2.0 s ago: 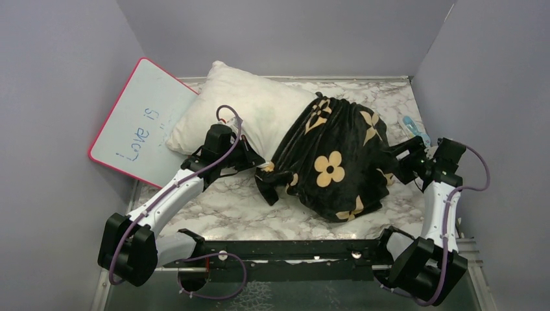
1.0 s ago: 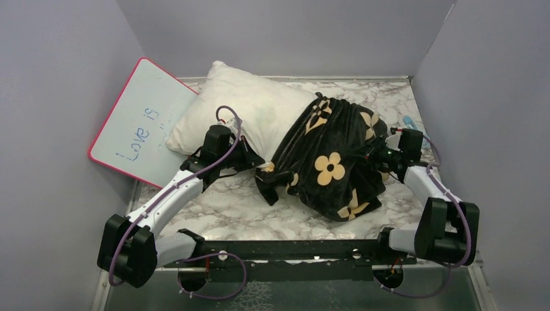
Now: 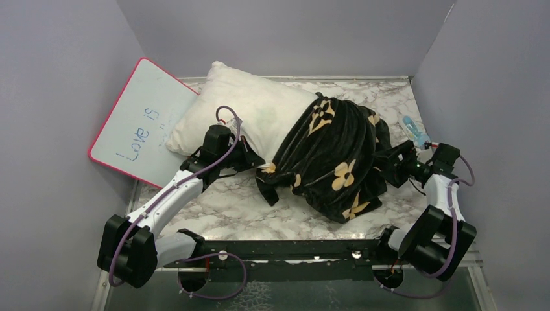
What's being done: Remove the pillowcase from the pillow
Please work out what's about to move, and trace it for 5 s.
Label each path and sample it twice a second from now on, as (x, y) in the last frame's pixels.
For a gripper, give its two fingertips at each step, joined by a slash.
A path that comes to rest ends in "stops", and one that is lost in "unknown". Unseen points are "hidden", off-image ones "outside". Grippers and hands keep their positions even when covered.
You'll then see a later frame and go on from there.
black pillowcase with tan flowers: (331, 159) (331, 159) (332, 158) (331, 159) (331, 159) (331, 159) (330, 157) (331, 152) (333, 146) (334, 154) (337, 168)
robot's right gripper: (374, 154)/(379, 171) (346, 154)/(351, 166) (362, 153)/(363, 154) (359, 155)/(368, 168) (348, 182)/(355, 195) (340, 200)/(349, 213) (330, 206)/(332, 207) (355, 193)/(356, 194) (390, 181)/(390, 181) (391, 171)/(397, 179) (365, 139)/(379, 148)

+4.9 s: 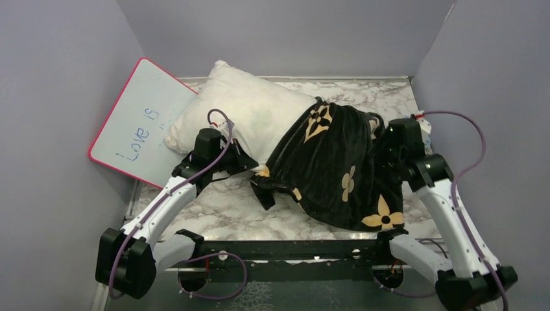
white pillow: (274, 139) (274, 139) (275, 140) (279, 143) (282, 145) (282, 145) (285, 147) stops
black pillowcase with tan flowers: (337, 168) (337, 168) (337, 169) (341, 172) (343, 175) stops
robot's left gripper: (257, 163)/(257, 163) (257, 165)/(257, 165) (257, 165)/(257, 165) (257, 166)/(257, 166) (257, 167)/(257, 167) (257, 167)/(257, 167) (258, 168)/(258, 168) (260, 168)/(260, 168) (248, 99)/(269, 101) (296, 96)/(313, 107) (300, 112)/(300, 112)
robot's right gripper: (373, 148)/(385, 156) (374, 108)/(388, 122) (370, 121)/(372, 122) (410, 128)/(410, 128) (412, 132)/(416, 137) (377, 127)/(384, 140) (389, 141)/(389, 141) (393, 141)/(393, 141) (388, 135)/(397, 142) (380, 133)/(393, 147) (398, 139)/(398, 139)

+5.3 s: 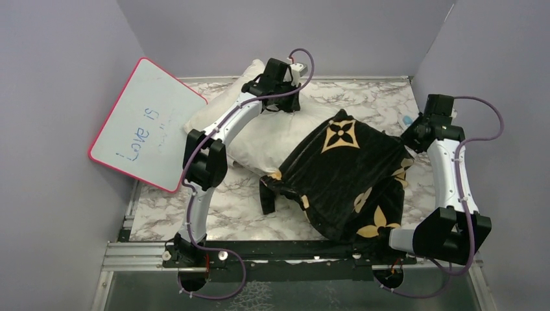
white pillow: (289, 147) (288, 146) (288, 146) (288, 145) (290, 143) (290, 143) (290, 143) (290, 142) (291, 141) (295, 137) (295, 136)
black pillowcase with tan flowers: (345, 179) (345, 177) (345, 176) (346, 173) (353, 166) (352, 168) (352, 168) (353, 168) (354, 167) (357, 164) (357, 163)
robot's left gripper: (297, 109)/(297, 109) (294, 107)/(294, 107) (291, 107)/(291, 107) (292, 107)/(292, 107) (287, 106)/(287, 106) (275, 95)/(288, 97) (248, 145)/(267, 145) (252, 182)/(267, 174) (277, 161)/(278, 160) (283, 154)/(283, 154) (285, 148)/(285, 148)
robot's right gripper: (406, 141)/(406, 141) (410, 139)/(411, 140) (373, 155)/(383, 168) (361, 175)/(361, 176) (396, 155)/(396, 156) (369, 154)/(379, 165) (357, 167)/(364, 178) (355, 170)/(363, 182) (355, 171)/(362, 186) (347, 166)/(354, 177) (336, 173)/(344, 187)

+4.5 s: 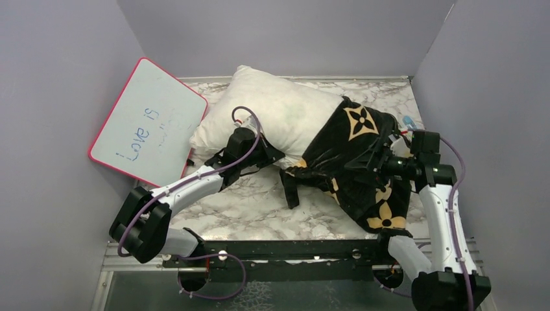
white pillow: (295, 137) (295, 136) (295, 134) (294, 133) (291, 132) (288, 130) (286, 130) (286, 130) (286, 131) (284, 132) (282, 134)
robot's left gripper: (283, 154)/(283, 154) (285, 148)/(285, 148) (284, 147)/(284, 147) (283, 149)/(283, 149) (278, 145)/(278, 145) (270, 145)/(270, 145) (265, 146)/(265, 146) (265, 147)/(265, 147) (265, 147)/(265, 147) (269, 149)/(269, 149) (265, 155)/(265, 155)
robot's right gripper: (346, 166)/(354, 177) (337, 173)/(345, 187) (335, 188)/(341, 206) (349, 188)/(350, 190) (379, 173)/(379, 173) (393, 167)/(398, 174) (337, 170)/(345, 181) (329, 174)/(336, 191) (329, 187)/(333, 206) (367, 180)/(367, 180) (387, 170)/(394, 183)

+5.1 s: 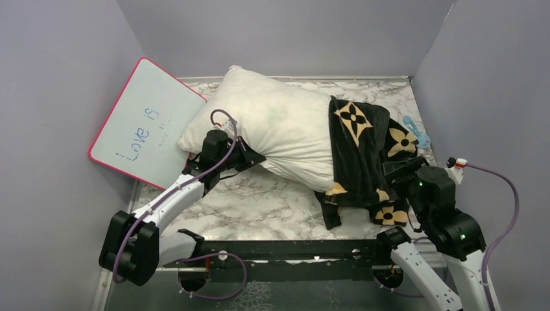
white pillow: (282, 135) (281, 137) (279, 140) (278, 145) (277, 150) (276, 155) (276, 158) stops
black pillowcase with tan flowers: (367, 162) (366, 165) (366, 167) (367, 170) (366, 173) (365, 177) stops
robot's left gripper: (264, 157)/(264, 157) (264, 170)/(264, 170) (258, 137)/(274, 138) (302, 101)/(316, 107) (310, 123)/(310, 123) (304, 131)/(304, 131) (303, 133)/(303, 133) stops
robot's right gripper: (386, 163)/(396, 176) (350, 130)/(371, 139) (344, 143)/(351, 145) (340, 152)/(346, 154) (346, 147)/(357, 152) (382, 120)/(397, 134) (378, 124)/(388, 139) (406, 132)/(406, 133) (401, 117)/(413, 133) (380, 138)/(381, 139) (415, 132)/(415, 132)

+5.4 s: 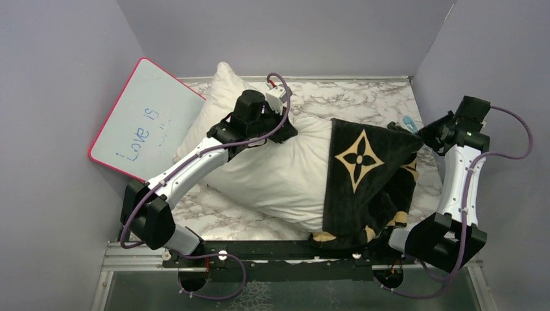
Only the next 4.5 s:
black pillowcase with tan flowers: (368, 182) (367, 182) (368, 183) (370, 184) (373, 185) (376, 185) (378, 187) (379, 190) (381, 193) (381, 199)
robot's right gripper: (420, 134)/(420, 134) (386, 124)/(393, 139) (383, 134)/(383, 135) (397, 137)/(397, 137) (418, 136)/(418, 136) (406, 129)/(414, 139) (378, 141)/(391, 154) (365, 167)/(365, 168) (406, 168)/(406, 168) (397, 163)/(414, 180)

